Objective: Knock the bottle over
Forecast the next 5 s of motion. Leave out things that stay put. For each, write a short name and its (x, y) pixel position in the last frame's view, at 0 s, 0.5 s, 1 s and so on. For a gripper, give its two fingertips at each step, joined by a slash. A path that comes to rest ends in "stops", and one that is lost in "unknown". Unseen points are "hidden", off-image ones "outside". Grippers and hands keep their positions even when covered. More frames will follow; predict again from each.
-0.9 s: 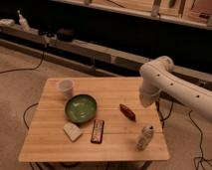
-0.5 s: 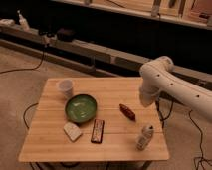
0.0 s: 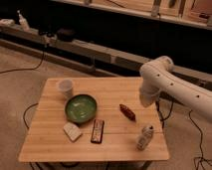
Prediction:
robot's right gripper: (145, 107)/(143, 105) (145, 107)/(143, 105) (145, 107)/(143, 105) (145, 107)/(143, 105) (145, 107)/(143, 105) (145, 107)/(143, 105) (145, 107)/(143, 105) (145, 107)/(143, 105) (145, 107)/(143, 105) (145, 107)/(143, 105) (162, 122)/(160, 120)

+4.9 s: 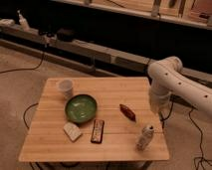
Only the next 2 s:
robot's right gripper: (156, 115)/(154, 113) (167, 135)/(166, 133) (166, 137)/(164, 135) (164, 138)/(162, 136) (162, 138)/(160, 135)

